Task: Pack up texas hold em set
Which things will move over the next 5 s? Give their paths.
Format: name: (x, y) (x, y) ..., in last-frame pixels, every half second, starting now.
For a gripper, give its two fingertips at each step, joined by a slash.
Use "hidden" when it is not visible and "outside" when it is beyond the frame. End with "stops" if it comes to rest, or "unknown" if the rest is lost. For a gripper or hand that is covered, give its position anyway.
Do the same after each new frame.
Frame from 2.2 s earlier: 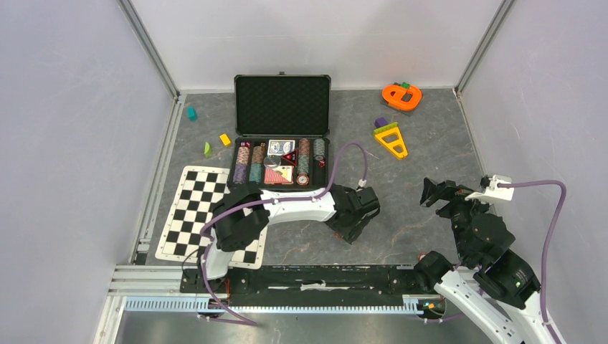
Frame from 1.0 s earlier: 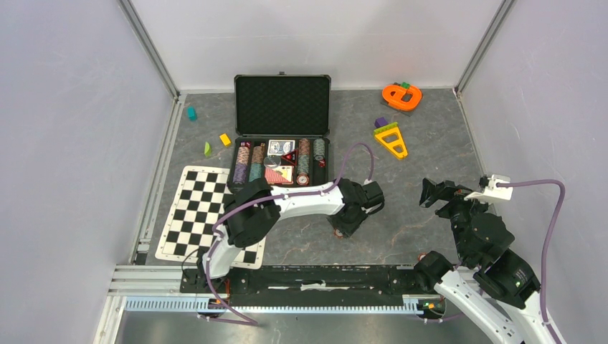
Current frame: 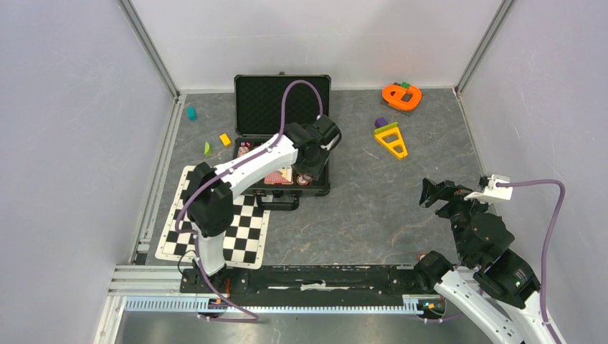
red poker chip: (423, 258) (423, 258) (423, 258) (423, 258) (423, 258) (423, 258) (423, 258) (422, 258) (413, 258) (404, 258) (373, 235)
robot's left gripper: (304, 172)/(313, 177) (299, 170)/(308, 174) (298, 177)/(307, 181) (294, 173)/(315, 182) (279, 166)/(305, 175) (299, 185)/(321, 196) (330, 210)/(348, 227) (320, 211)/(337, 230) (318, 210)/(335, 230) (316, 210)/(334, 229) (306, 201)/(326, 219)
robot's right gripper: (425, 177)/(456, 183) (423, 177)/(454, 183) (421, 177)/(452, 183) (415, 176)/(447, 181) (387, 189)/(416, 190) (426, 208)/(451, 221) (416, 232)/(438, 247) (406, 243)/(424, 254) (402, 252)/(419, 262) (382, 254)/(400, 259) (345, 208)/(362, 212)

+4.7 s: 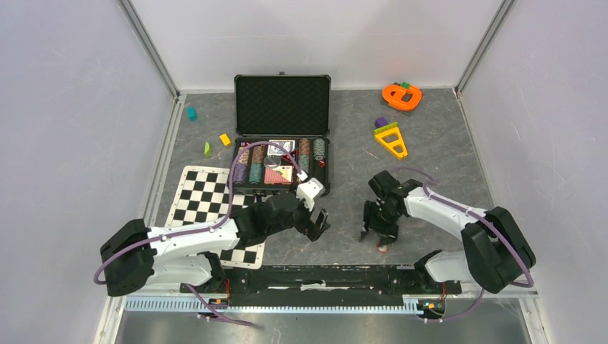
red poker chip: (383, 247) (363, 224) (363, 223) (365, 223) (366, 223) (366, 223) (366, 223) (366, 223) (366, 223) (362, 220) (338, 200)
robot's left gripper: (311, 205)/(329, 224) (301, 197)/(322, 214) (287, 189)/(310, 201) (286, 190)/(310, 202) (286, 189)/(310, 202) (286, 189)/(310, 202) (286, 190)/(310, 202) (286, 190)/(310, 202) (286, 190)/(310, 202) (286, 190)/(310, 203) (266, 184)/(292, 190)
robot's right gripper: (360, 239)/(377, 245) (346, 211)/(367, 213) (352, 219)/(370, 219) (358, 225)/(373, 224) (359, 225)/(373, 224) (359, 220)/(371, 219) (356, 218)/(372, 216) (360, 222)/(374, 220) (359, 223)/(372, 221) (359, 222)/(370, 221) (335, 199)/(344, 197)

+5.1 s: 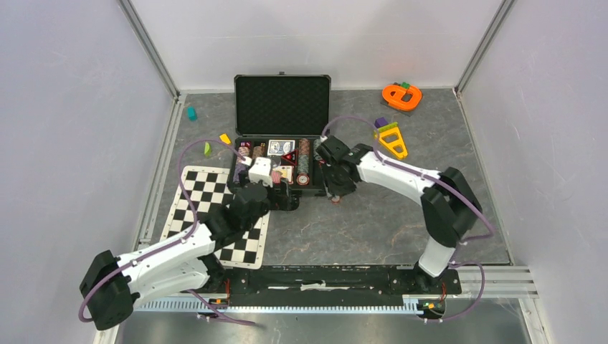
red poker chip: (335, 198) (307, 208) (301, 210) hidden hidden hidden hidden hidden hidden hidden (313, 226)
robot's left gripper: (263, 183)/(289, 188) (252, 185)/(279, 186) (285, 202)/(309, 211) (297, 215)/(322, 217) (299, 212)/(318, 208) (293, 210)/(312, 204) (299, 207)/(312, 204) (303, 210)/(313, 209) (303, 229)/(321, 232) (299, 224)/(320, 229) (307, 223)/(323, 228)
robot's right gripper: (331, 197)/(340, 195) (303, 181)/(314, 178) (341, 179)/(357, 175) (364, 185)/(381, 182) (364, 186)/(381, 183) (364, 186)/(381, 183) (364, 186)/(381, 183) (364, 186)/(381, 183) (365, 185)/(382, 182) (369, 187)/(386, 184) (370, 187)/(387, 184)

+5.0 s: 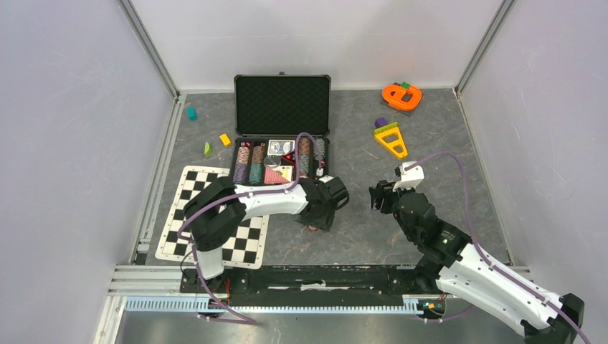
red poker chip: (313, 226) (313, 226) (313, 226) (376, 234) (403, 238) (405, 239) (405, 239) (404, 239) (398, 239) (380, 227) (355, 211)
robot's left gripper: (306, 223)/(324, 229) (307, 222)/(320, 226) (308, 223)/(318, 226) (307, 203)/(316, 206) (307, 209)/(331, 220) (295, 206)/(319, 216) (288, 203)/(313, 212) (286, 204)/(312, 213) (284, 204)/(309, 212) (282, 202)/(308, 210) (267, 197)/(293, 200)
robot's right gripper: (370, 187)/(387, 184) (370, 187)/(388, 184) (370, 187)/(388, 184) (371, 187)/(389, 185) (375, 189)/(404, 186) (392, 227)/(418, 228) (393, 236)/(413, 238) (396, 237)/(410, 239) (395, 237)/(406, 239) (374, 225)/(384, 225) (349, 208)/(359, 208)

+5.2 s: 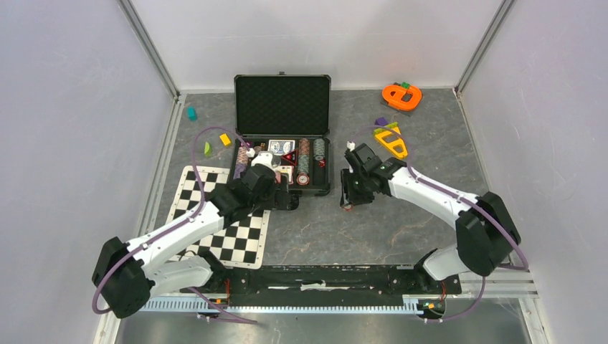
red poker chip: (348, 206) (315, 182) (303, 179) (302, 179) (302, 179) (302, 179) (302, 179) (302, 179) hidden hidden hidden
black poker case: (280, 138) (280, 138) (280, 138) (280, 138) (280, 138) (279, 137) (278, 138) (277, 152) (277, 165) (277, 165) (287, 163)
robot's left gripper: (261, 196)/(287, 198) (252, 192)/(278, 191) (251, 194)/(276, 192) (246, 191)/(272, 188) (221, 177)/(244, 165) (208, 176)/(226, 159) (212, 173)/(229, 156) (204, 165)/(223, 149) (210, 167)/(228, 151) (219, 175)/(233, 159) (235, 166)/(246, 155)
robot's right gripper: (342, 204)/(351, 204) (307, 176)/(316, 175) (297, 177)/(309, 176) (294, 167)/(315, 165) (353, 111)/(360, 113) (334, 102)/(334, 102) (318, 108)/(318, 108) (307, 109)/(307, 109) (315, 139)/(333, 138) (312, 164)/(329, 164) (321, 168)/(333, 169)

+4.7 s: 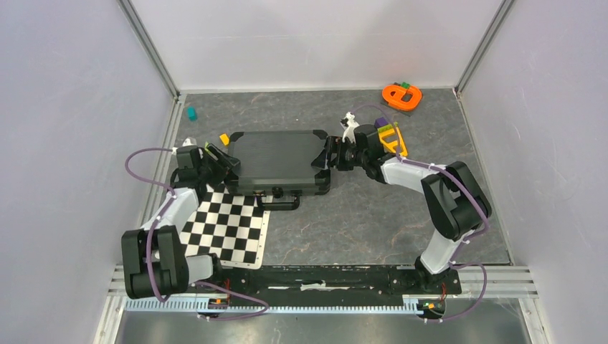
black poker case: (277, 165) (296, 160) (321, 165) (343, 173) (352, 177) (352, 177) (352, 177) (352, 177) (352, 177) (363, 174) (365, 173)
robot's left gripper: (228, 174)/(239, 161) (250, 151)/(263, 143) (283, 136)/(297, 136) (319, 142)/(333, 145) (300, 139)/(319, 144) (296, 179)/(312, 182) (302, 200)/(314, 200) (299, 194)/(312, 192) (314, 187)/(321, 188) (323, 191)/(323, 191) (326, 185)/(329, 183)
robot's right gripper: (313, 165)/(329, 165) (330, 174)/(342, 175) (341, 194)/(354, 195) (354, 224)/(376, 222) (360, 218)/(385, 214) (363, 194)/(372, 190) (347, 183)/(347, 183) (342, 199)/(365, 184) (346, 198)/(369, 184) (346, 200)/(368, 184) (339, 204)/(359, 185)

